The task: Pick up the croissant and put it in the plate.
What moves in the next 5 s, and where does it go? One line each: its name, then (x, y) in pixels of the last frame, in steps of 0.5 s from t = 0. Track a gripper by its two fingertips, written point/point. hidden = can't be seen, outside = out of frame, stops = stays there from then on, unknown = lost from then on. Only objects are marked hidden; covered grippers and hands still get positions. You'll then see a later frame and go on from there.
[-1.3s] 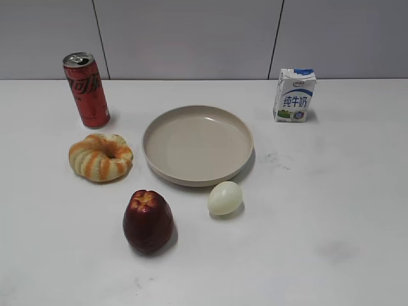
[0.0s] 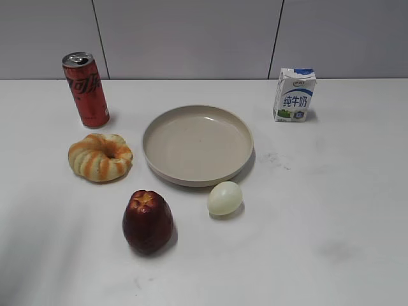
orange-striped ring croissant: (101, 157) (101, 157) (101, 157) (98, 148) (132, 108) (179, 111) (194, 143) (196, 149) stops
robot's left gripper: outside (56, 128)/(92, 132) (78, 154)/(107, 157) (91, 157)/(99, 158) (110, 87)/(119, 87) (179, 116)/(187, 117) (174, 138)/(204, 143) (141, 66)/(178, 76) outside/(6, 37) outside outside

